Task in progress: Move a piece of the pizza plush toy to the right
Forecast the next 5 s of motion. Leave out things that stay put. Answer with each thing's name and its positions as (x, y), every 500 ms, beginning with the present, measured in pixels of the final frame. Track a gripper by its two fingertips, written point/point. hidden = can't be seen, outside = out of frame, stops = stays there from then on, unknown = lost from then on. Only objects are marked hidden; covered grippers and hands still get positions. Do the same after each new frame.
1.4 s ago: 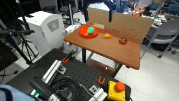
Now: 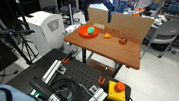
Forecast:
pizza slice plush toy: (107, 36) (107, 36) (107, 36) (107, 36) (107, 36) (107, 36) (108, 35) (108, 37) (113, 41) (122, 46) (124, 52)
gripper: (109, 22)/(89, 21) (115, 15)/(98, 12) (119, 19)/(107, 15) (114, 28)/(105, 25) (113, 35)/(105, 32) (109, 37)/(102, 34) (109, 36)/(105, 35) (109, 38)/(105, 36) (113, 42)/(108, 40) (124, 49)/(119, 46) (125, 54)/(121, 51)

